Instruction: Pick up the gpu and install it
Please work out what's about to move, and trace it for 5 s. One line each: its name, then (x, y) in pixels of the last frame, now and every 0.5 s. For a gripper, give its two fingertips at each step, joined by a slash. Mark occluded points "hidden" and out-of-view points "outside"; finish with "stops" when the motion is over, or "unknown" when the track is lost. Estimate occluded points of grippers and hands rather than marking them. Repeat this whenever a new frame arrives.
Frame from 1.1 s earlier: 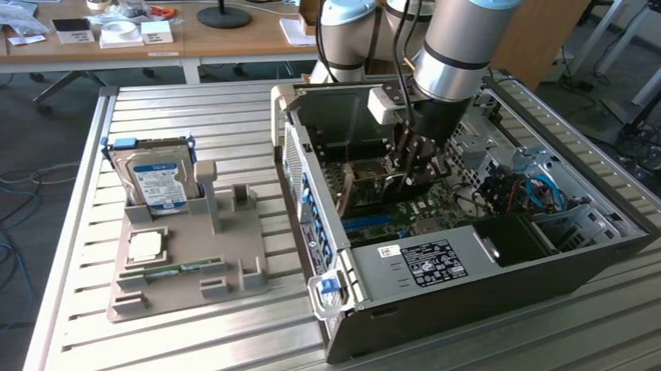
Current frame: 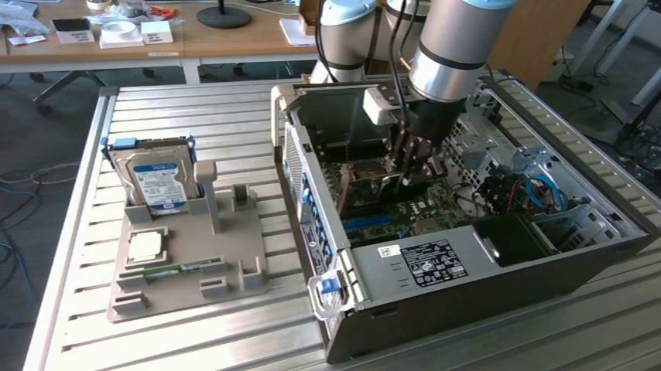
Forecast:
gripper: (396, 181)/(401, 189) (396, 181)/(401, 189) (394, 181)/(398, 189) (392, 182)/(397, 190) (391, 185)/(395, 193) (389, 186)/(394, 193) stops

